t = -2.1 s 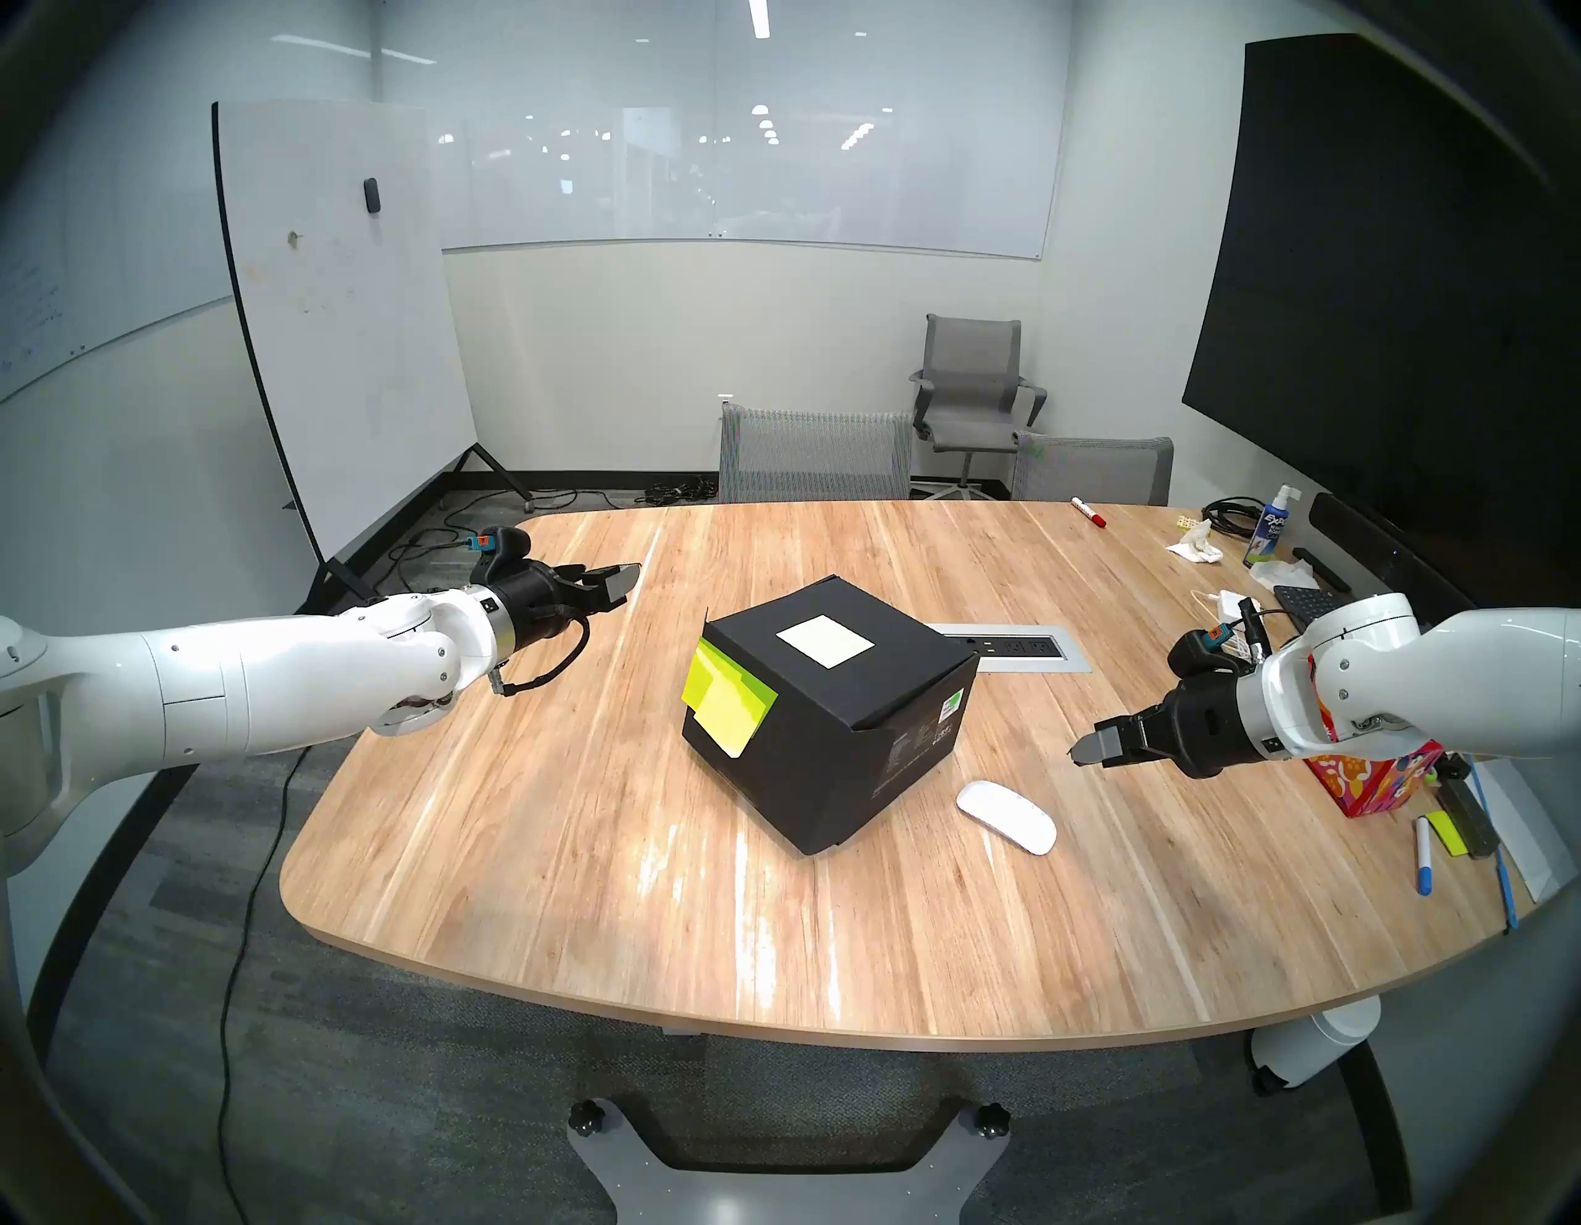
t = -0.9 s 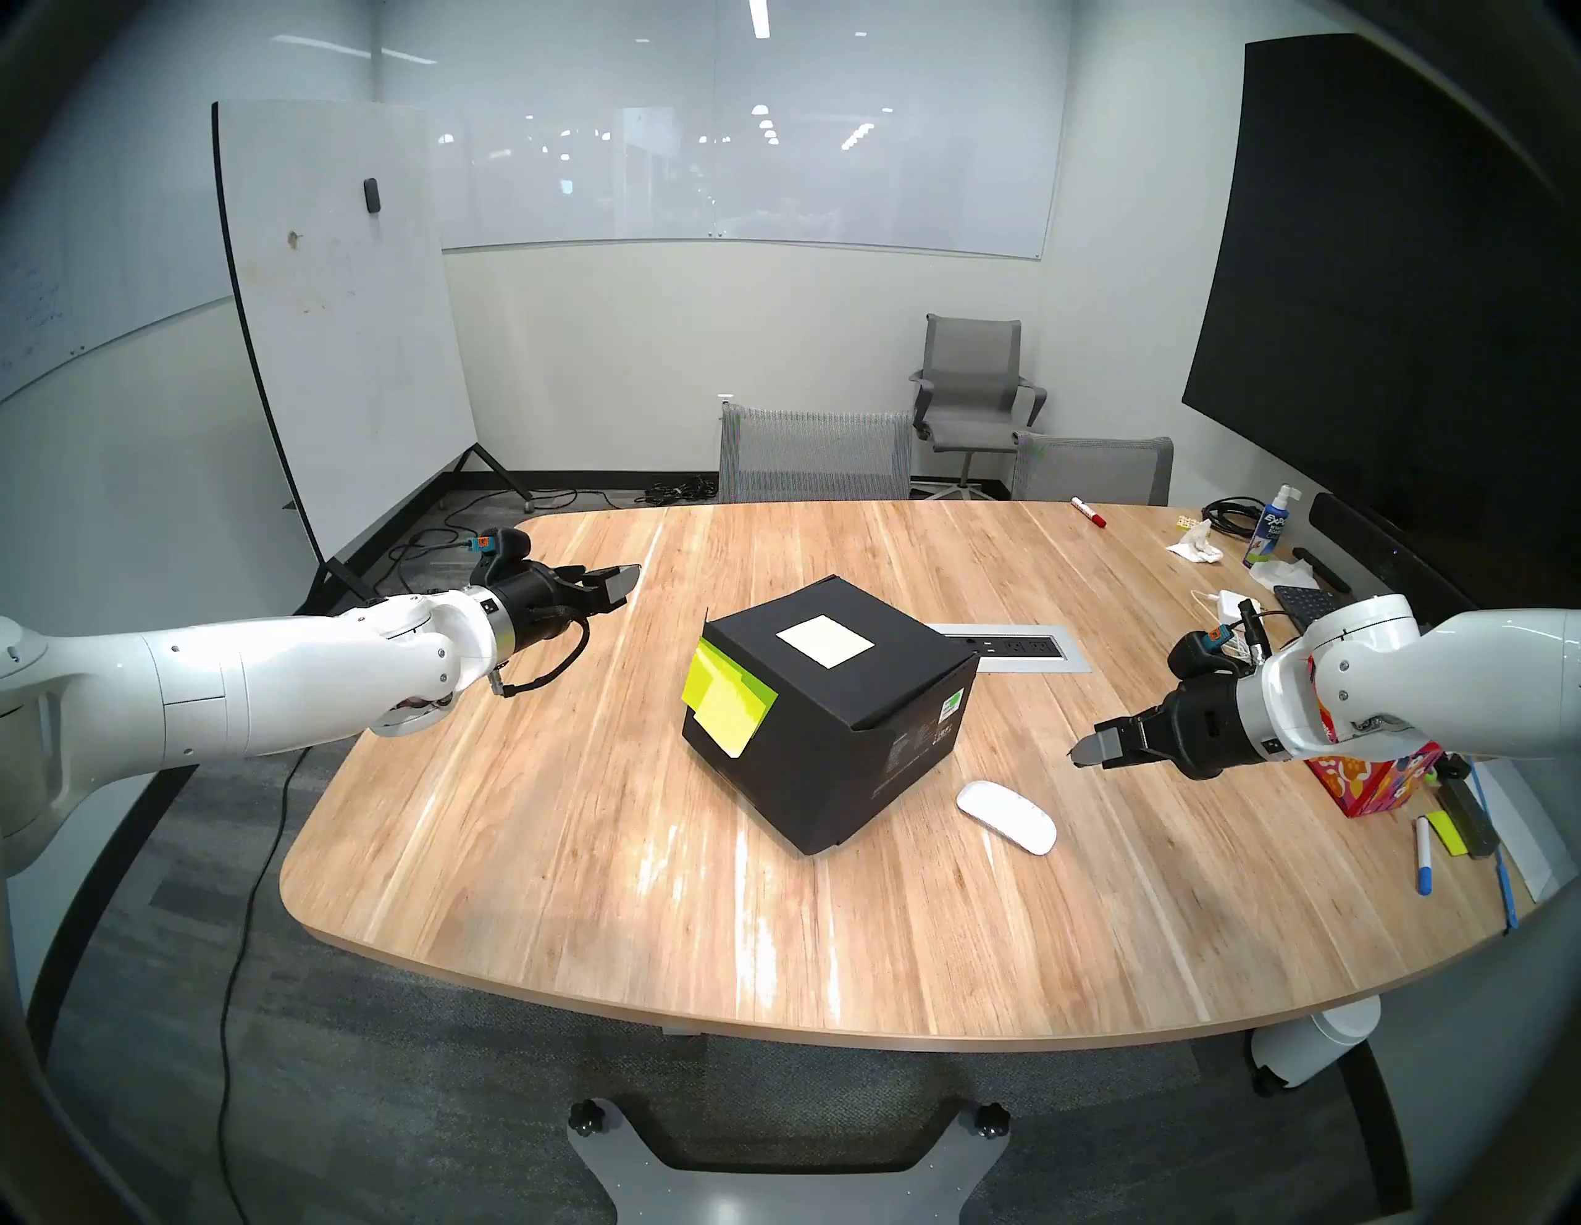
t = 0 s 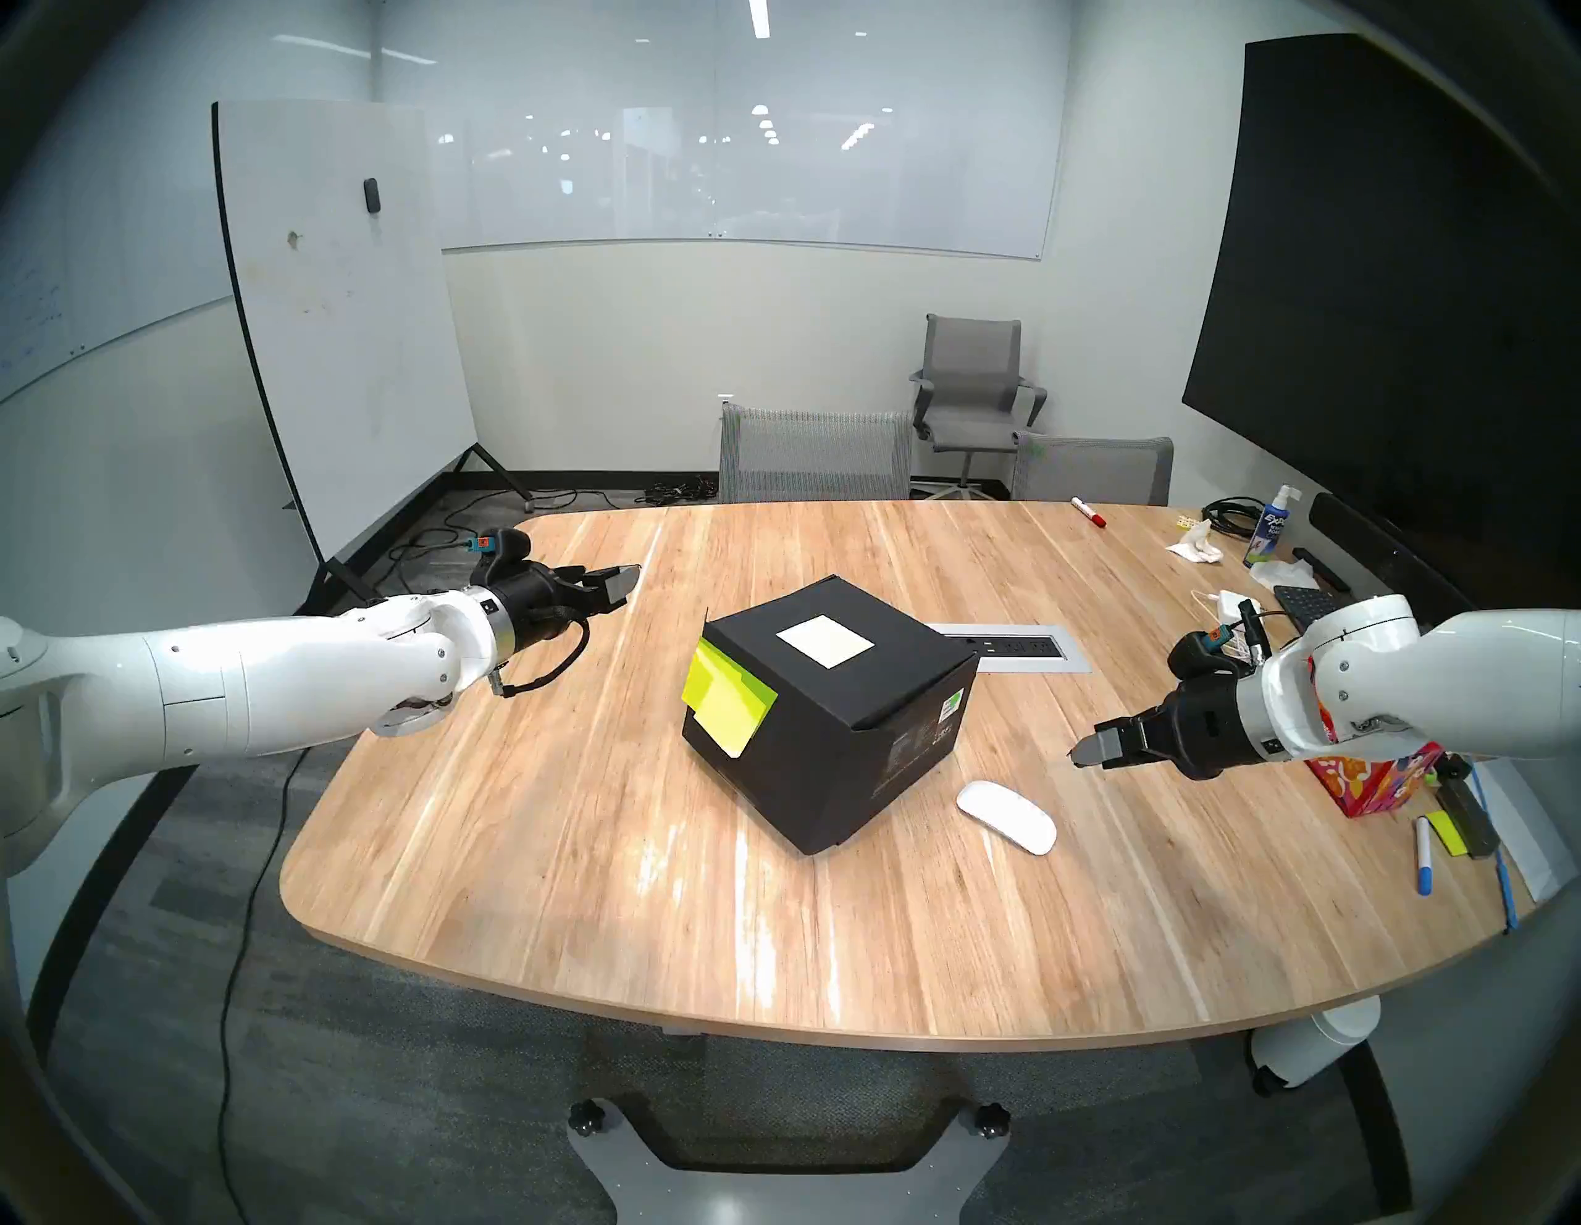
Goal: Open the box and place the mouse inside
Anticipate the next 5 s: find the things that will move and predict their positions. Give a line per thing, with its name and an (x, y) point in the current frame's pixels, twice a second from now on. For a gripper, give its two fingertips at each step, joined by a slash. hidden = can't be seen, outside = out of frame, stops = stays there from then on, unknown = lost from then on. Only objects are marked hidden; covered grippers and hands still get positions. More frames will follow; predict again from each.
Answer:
robot's left gripper: (585, 564)/(636, 563) (584, 567)/(635, 566) (586, 574)/(634, 573) (593, 566)/(633, 567) (603, 567)/(637, 575) (590, 587)/(616, 599) (601, 594)/(620, 619) (595, 626)/(609, 662) (588, 678)/(603, 716) (590, 681)/(602, 730) (585, 682)/(600, 733)

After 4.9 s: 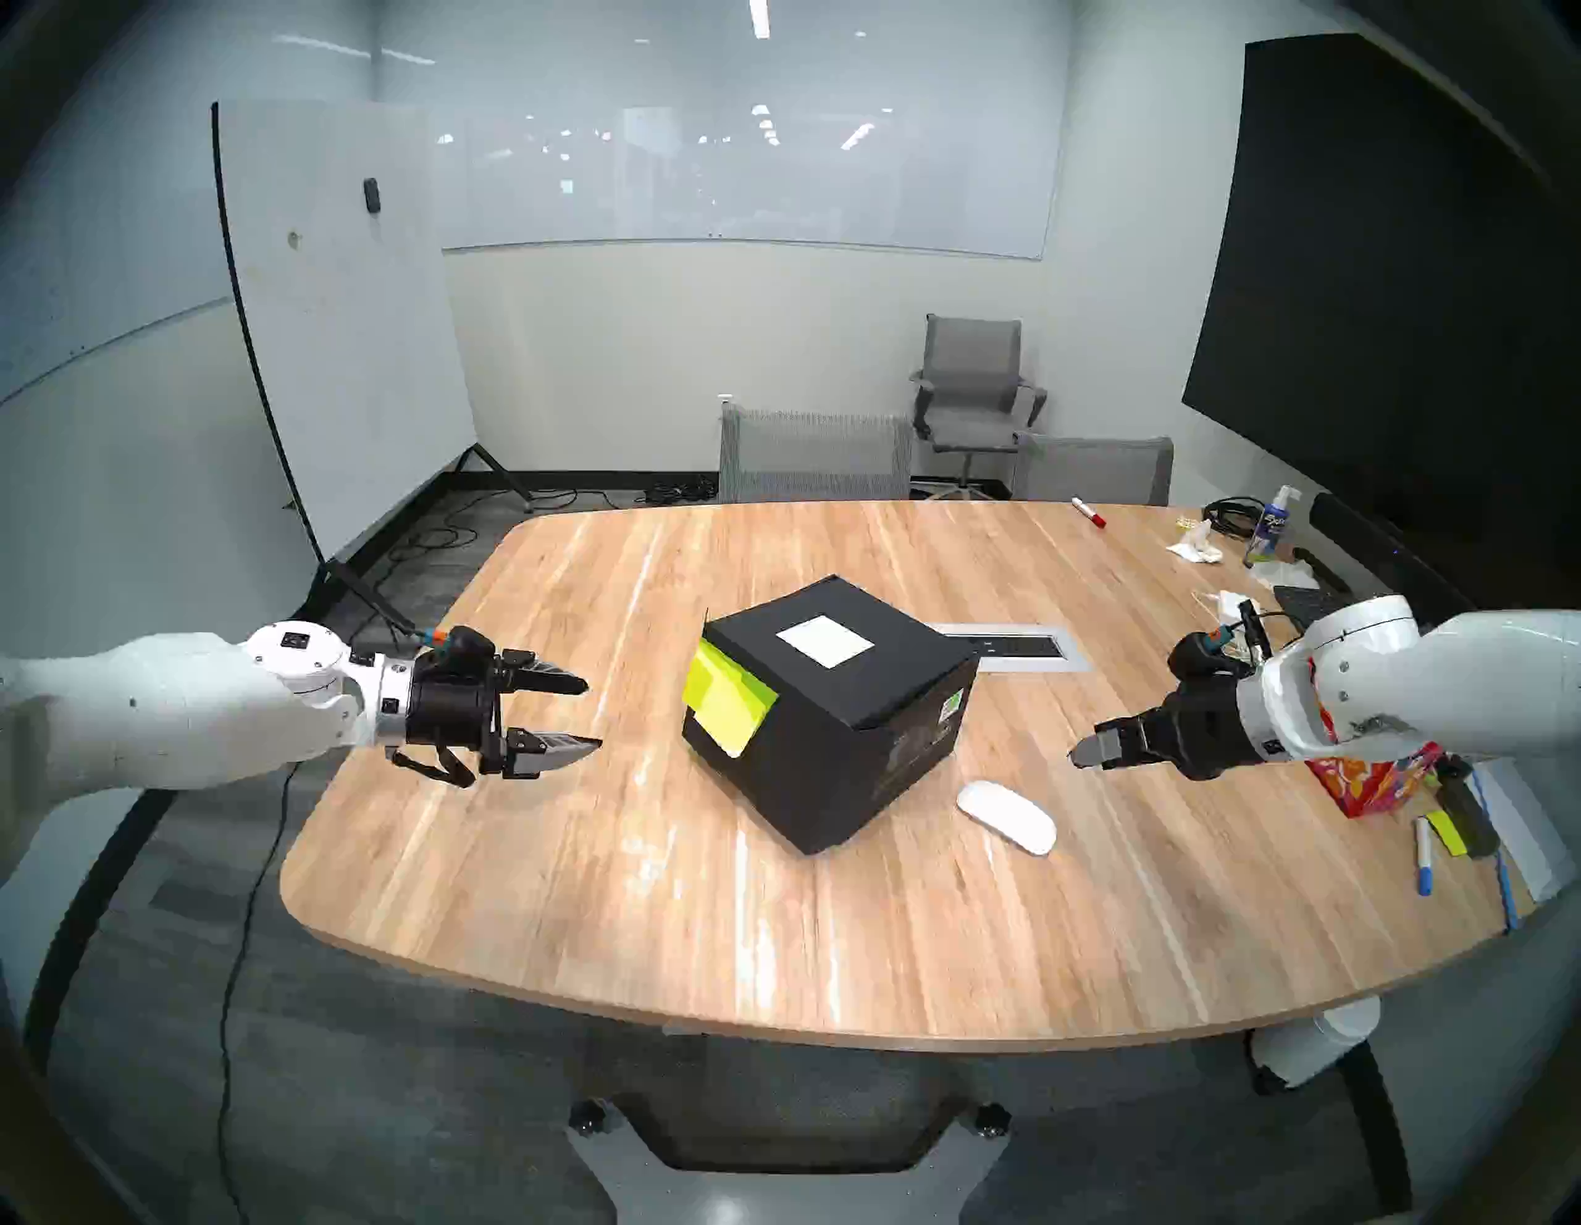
robot's left gripper: (588, 686)/(601, 738) (580, 677)/(598, 727) (579, 687)/(594, 739) (580, 742)/(590, 801) (594, 801)/(605, 869) (613, 822)/(628, 887) (638, 823)/(658, 884) (660, 817)/(687, 873) (671, 821)/(703, 875) (682, 819)/(717, 871) (705, 802)/(744, 852)

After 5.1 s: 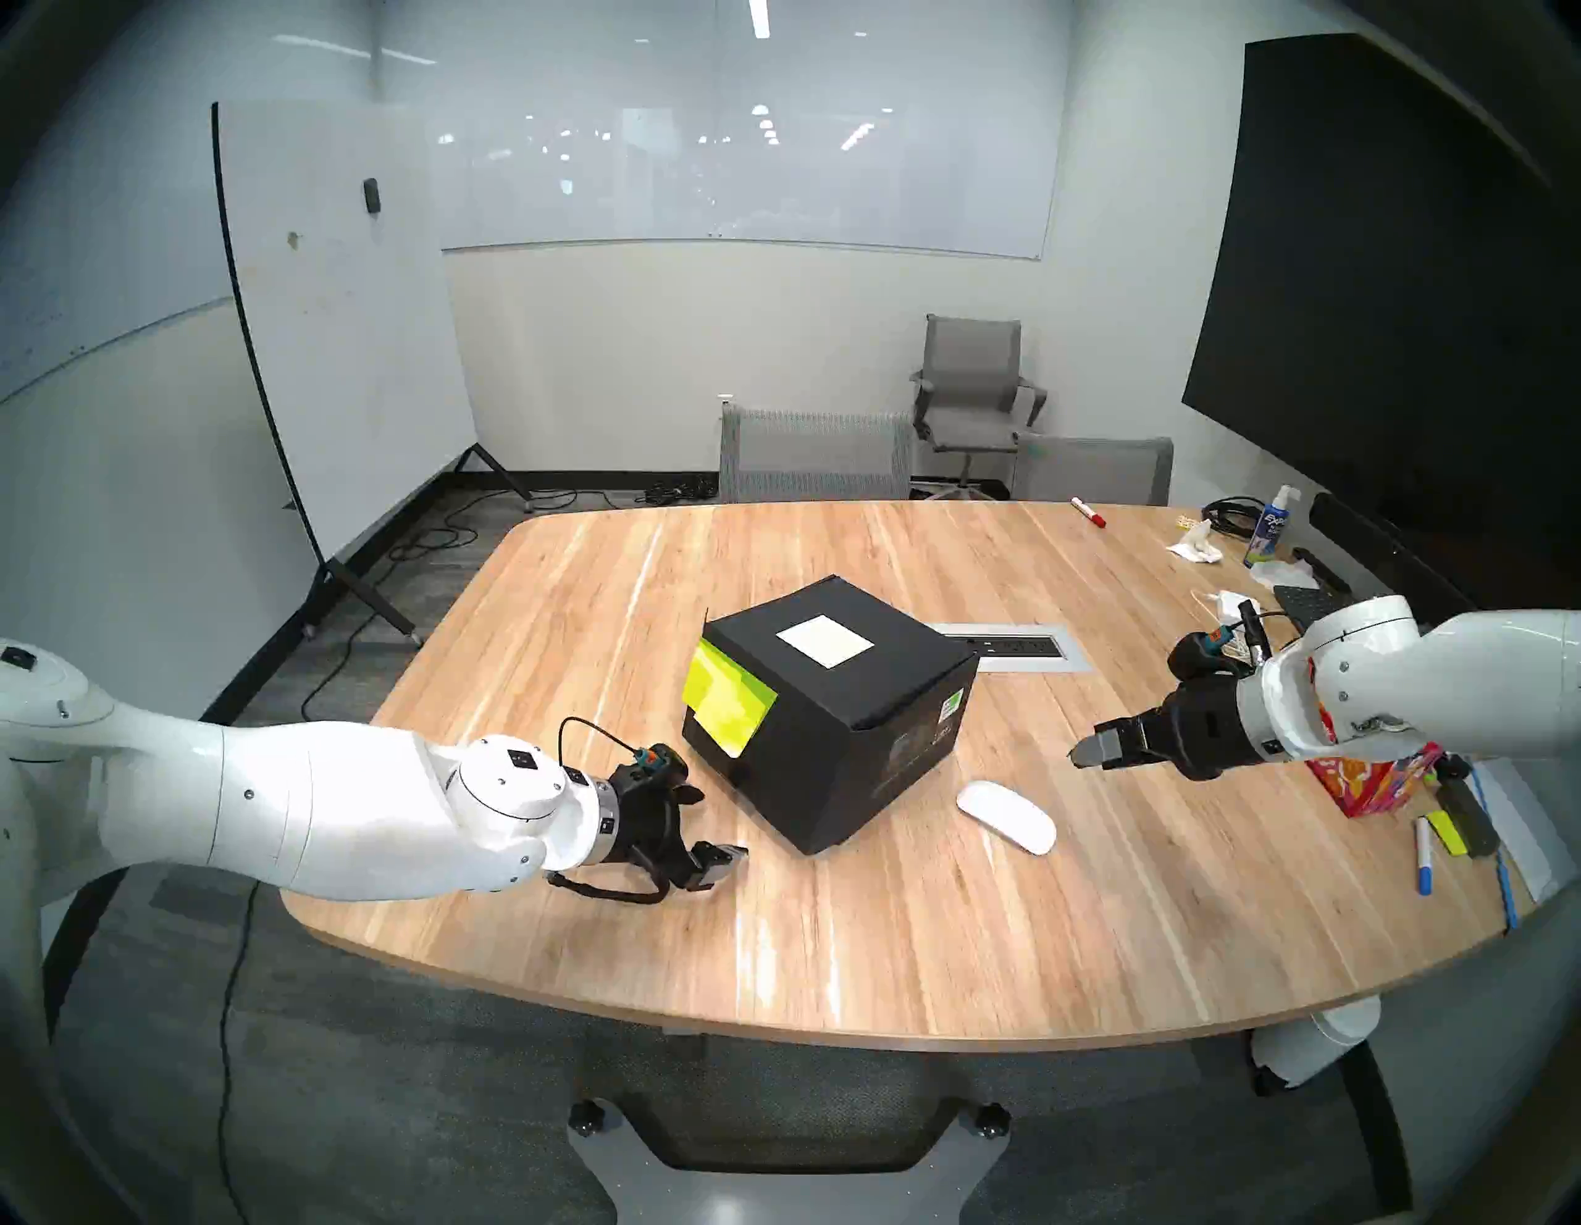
robot's left gripper: (706, 795)/(746, 843) (711, 779)/(753, 823) (710, 780)/(750, 823) (710, 778)/(749, 819) (682, 796)/(719, 835) (675, 795)/(713, 835) (690, 797)/(729, 842) (703, 794)/(743, 841) (706, 793)/(746, 841) (709, 793)/(749, 840) (720, 793)/(764, 831)

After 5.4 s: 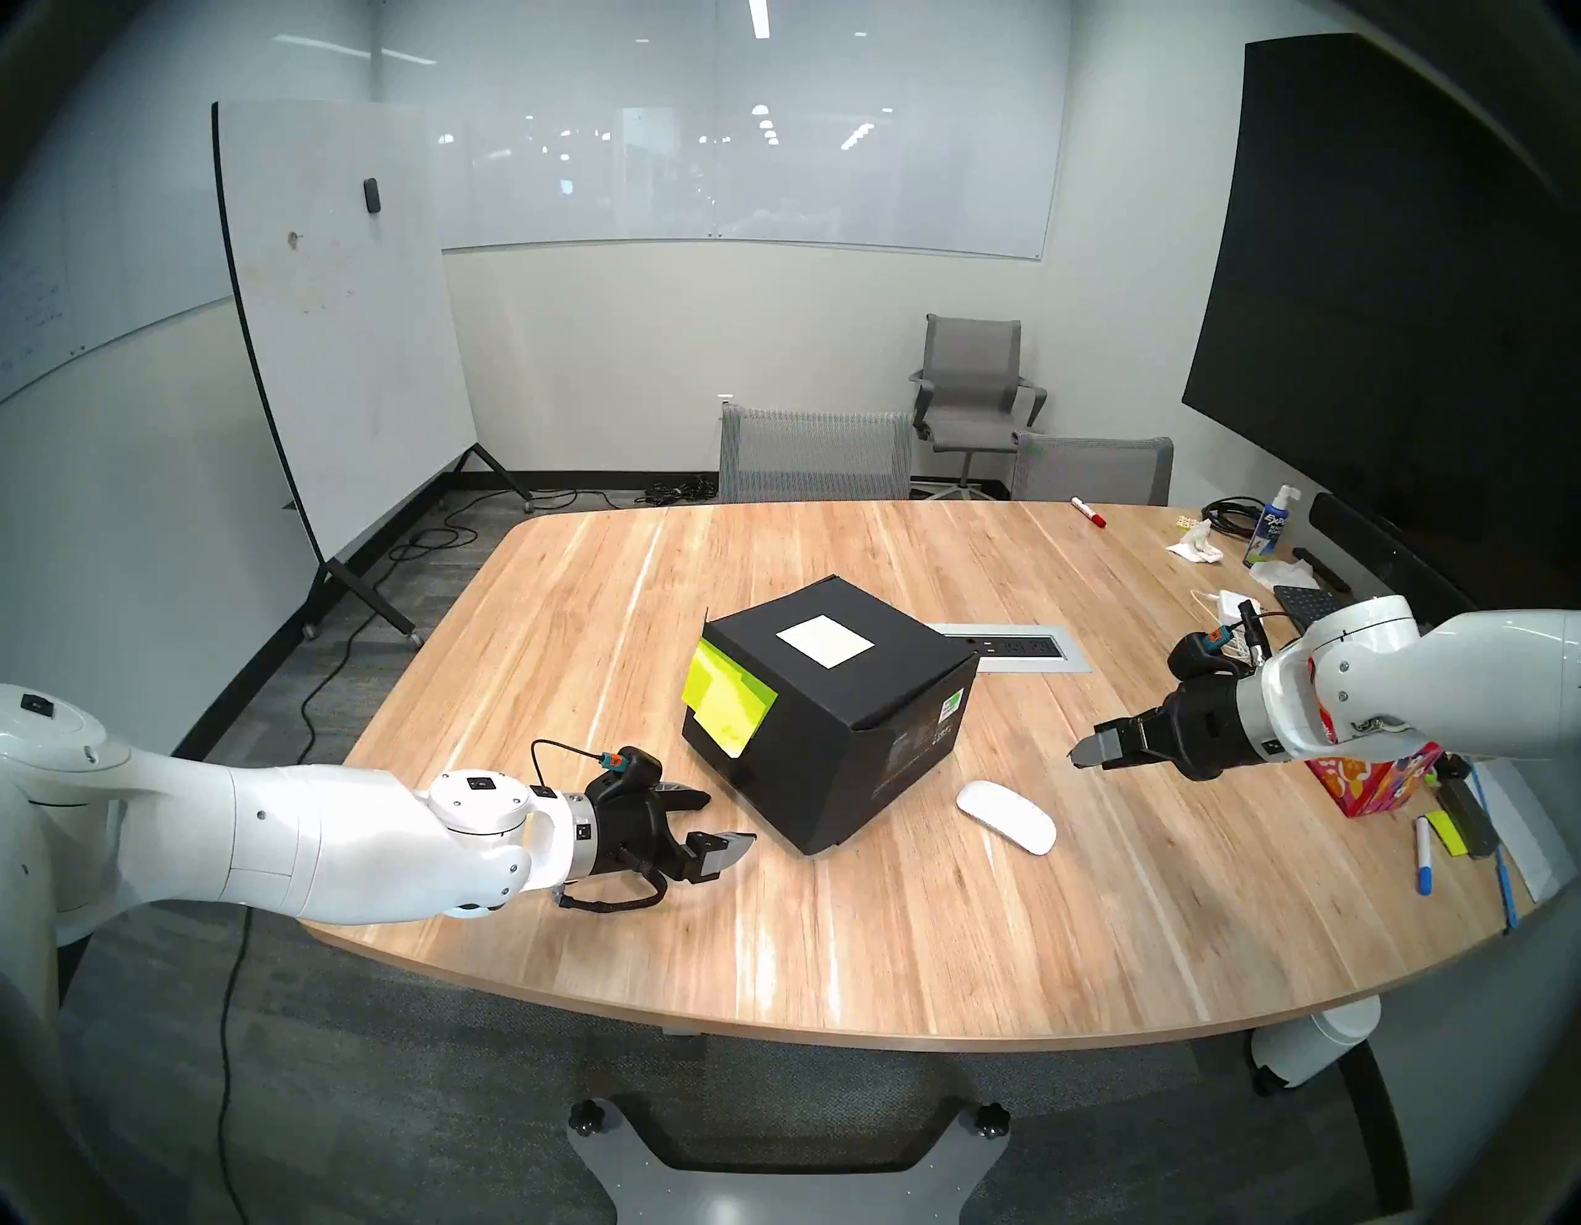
robot's left gripper: (712, 797)/(754, 832) (716, 787)/(756, 830) (719, 769)/(760, 816) (718, 766)/(760, 812) (719, 756)/(762, 794) (707, 752)/(749, 787) (698, 757)/(739, 797) (704, 776)/(747, 818) (676, 775)/(718, 816) (698, 778)/(742, 818) (709, 780)/(754, 818)

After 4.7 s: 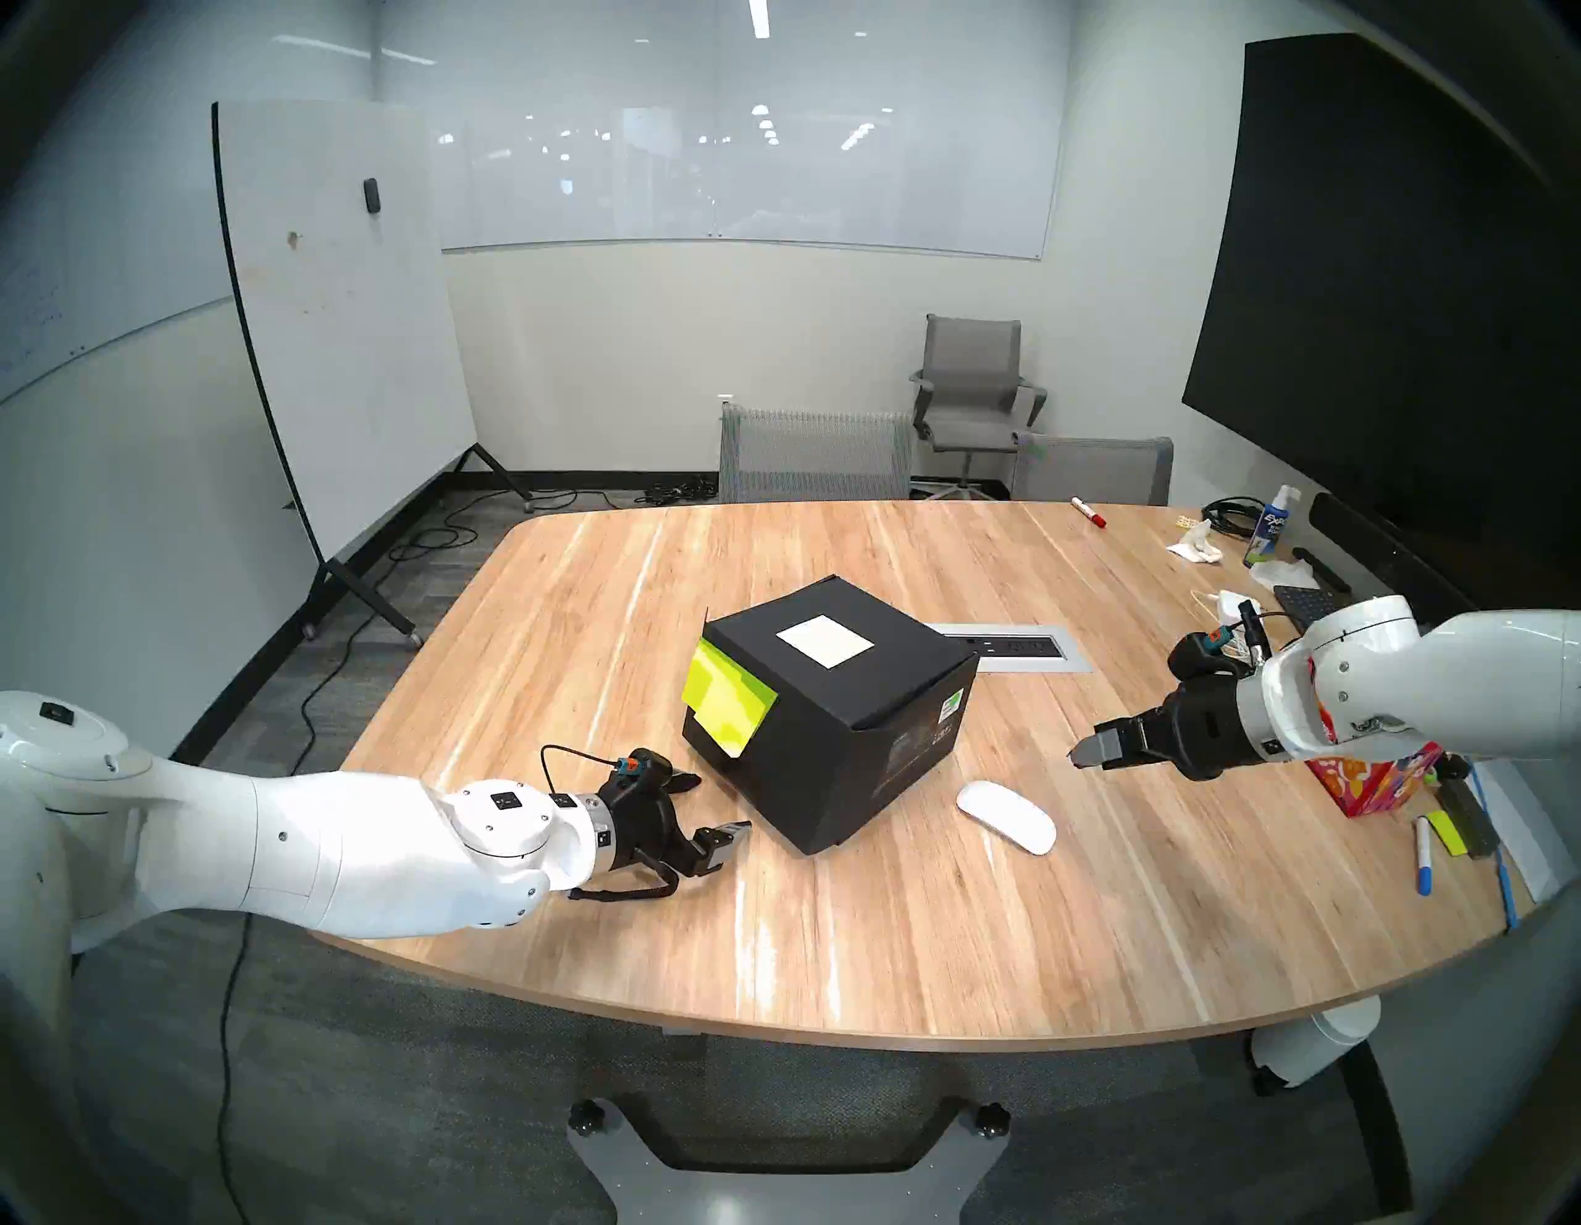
robot's left gripper: (704, 779)/(749, 819) (705, 782)/(750, 819) (705, 780)/(749, 812) (708, 783)/(751, 813) (702, 794)/(745, 822) (698, 811)/(743, 824) (696, 812)/(741, 808) (707, 804)/(748, 790) (713, 809)/(746, 795) (718, 797)/(751, 779) (724, 786)/(758, 763)

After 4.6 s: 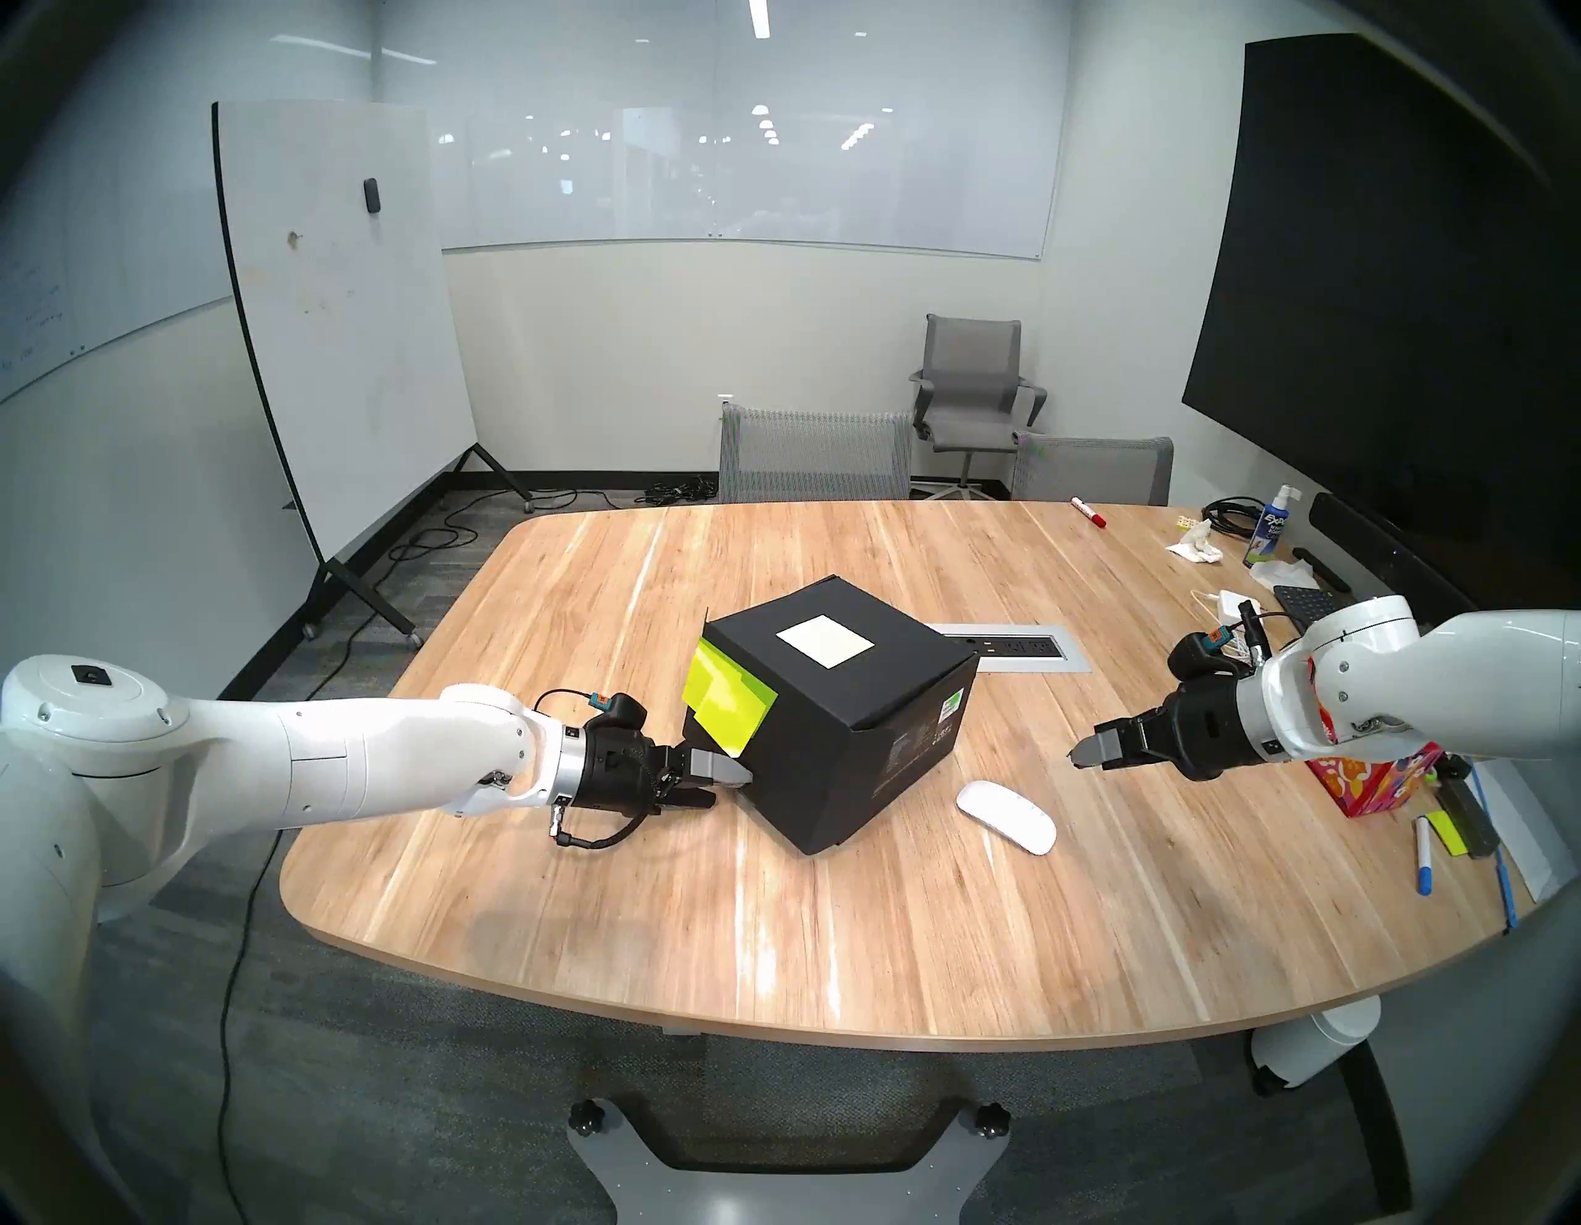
robot's left gripper: (718, 791)/(752, 773) (725, 785)/(759, 762) (725, 787)/(757, 759) (718, 770)/(734, 752) (711, 764)/(714, 759) (679, 772)/(680, 771) (692, 786)/(693, 786) (693, 792)/(694, 791) (704, 790)/(706, 790) (721, 793)/(722, 792) (718, 790)/(719, 789)

